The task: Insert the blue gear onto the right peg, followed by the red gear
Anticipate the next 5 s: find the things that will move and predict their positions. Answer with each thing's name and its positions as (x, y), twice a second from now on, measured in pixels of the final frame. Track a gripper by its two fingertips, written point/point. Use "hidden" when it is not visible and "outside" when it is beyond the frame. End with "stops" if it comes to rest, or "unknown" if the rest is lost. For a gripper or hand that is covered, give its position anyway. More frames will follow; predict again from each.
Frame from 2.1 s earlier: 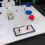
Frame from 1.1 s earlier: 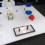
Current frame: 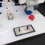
blue gear: (29, 12) (29, 12) (29, 12) (30, 11) (31, 11) (32, 11) (33, 12) (32, 16) (32, 21) (31, 25) (29, 26)
gripper: (21, 13)/(31, 11) (21, 16)/(30, 14) (22, 16)/(30, 14) (23, 15)/(30, 14) (24, 14)/(31, 12) (24, 14)/(32, 12) (23, 15)/(32, 13) (21, 20)/(31, 18) (20, 27)/(31, 25) (18, 31)/(29, 29) (16, 32)/(27, 30)

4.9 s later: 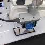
blue gear: (29, 26) (29, 25) (28, 27) (28, 29) (28, 29) stops
red gear: hidden hidden hidden hidden hidden (32, 17) (32, 17) (32, 17) (32, 17) (32, 17) (33, 16)
gripper: (17, 32)/(27, 30) (16, 32)/(27, 30) (16, 34)/(26, 32) (16, 36)/(26, 34) (16, 33)/(28, 30) (15, 25)/(30, 23) (20, 21)/(33, 18) (24, 19)/(36, 17) (24, 21)/(35, 19) (24, 22)/(34, 20) (27, 22)/(32, 20)

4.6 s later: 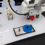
red gear: (32, 17) (34, 16) (35, 15) (34, 15) (33, 16) (32, 19) (31, 22) (31, 25) (30, 24) (29, 25) (28, 27)
gripper: (24, 22)/(34, 20) (27, 21)/(32, 20) (28, 18)/(33, 17) (25, 19)/(31, 18) (23, 21)/(29, 20) (21, 25)/(29, 24) (20, 30)/(28, 29) (20, 32)/(27, 30) (19, 29)/(26, 28) (18, 32)/(25, 30) (18, 34)/(25, 32)

